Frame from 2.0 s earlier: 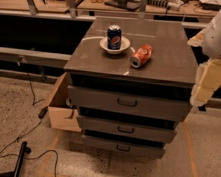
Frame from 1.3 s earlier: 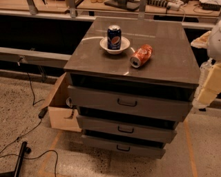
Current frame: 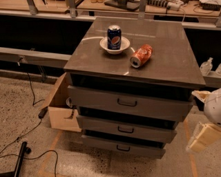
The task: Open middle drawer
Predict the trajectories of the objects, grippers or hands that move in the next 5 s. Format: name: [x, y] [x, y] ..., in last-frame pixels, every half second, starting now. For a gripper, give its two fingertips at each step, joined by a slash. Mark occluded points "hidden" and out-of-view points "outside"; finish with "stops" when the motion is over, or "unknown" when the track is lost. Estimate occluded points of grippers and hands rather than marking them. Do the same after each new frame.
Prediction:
robot gripper: [192, 93]/[187, 150] [189, 106]/[183, 162] [185, 120]/[179, 174] [181, 131]/[174, 176] [172, 132]/[165, 176] [161, 131]/[153, 175] [151, 126]/[142, 169] [153, 125]/[143, 166] [156, 125]/[145, 163] [154, 122]/[143, 159] [152, 120]/[142, 156]

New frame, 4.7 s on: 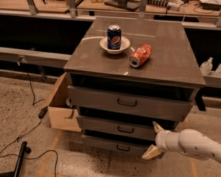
gray drawer with black handle: [126, 126] [126, 126] [126, 126] [126, 126] [126, 126] [126, 129] [125, 132] [125, 134] stops
robot gripper: [153, 122]/[143, 158] [151, 120]/[142, 155] [150, 120]/[141, 151] [148, 121]/[141, 147] [146, 123]/[141, 144] [147, 130]/[142, 152] [148, 137]/[144, 159] [151, 146]/[147, 170] [153, 156]/[147, 176] [149, 151]/[148, 158] [148, 145]/[148, 147]

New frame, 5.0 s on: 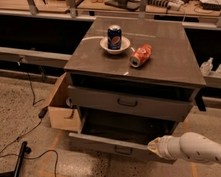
gray drawer with black handle: [125, 135] [125, 135] [125, 135] [125, 135] [125, 135] [124, 137] [123, 141] [123, 144] [122, 146] [122, 148] [122, 149]
robot gripper: [148, 145]/[148, 147] [149, 139]/[149, 141] [148, 135]/[148, 137] [147, 135]/[147, 137] [145, 139]/[145, 141] [144, 145]/[144, 147] [145, 154]/[145, 156] [146, 160]/[146, 162] [146, 164]/[146, 166] [147, 167]/[147, 170] [148, 167]/[148, 170]

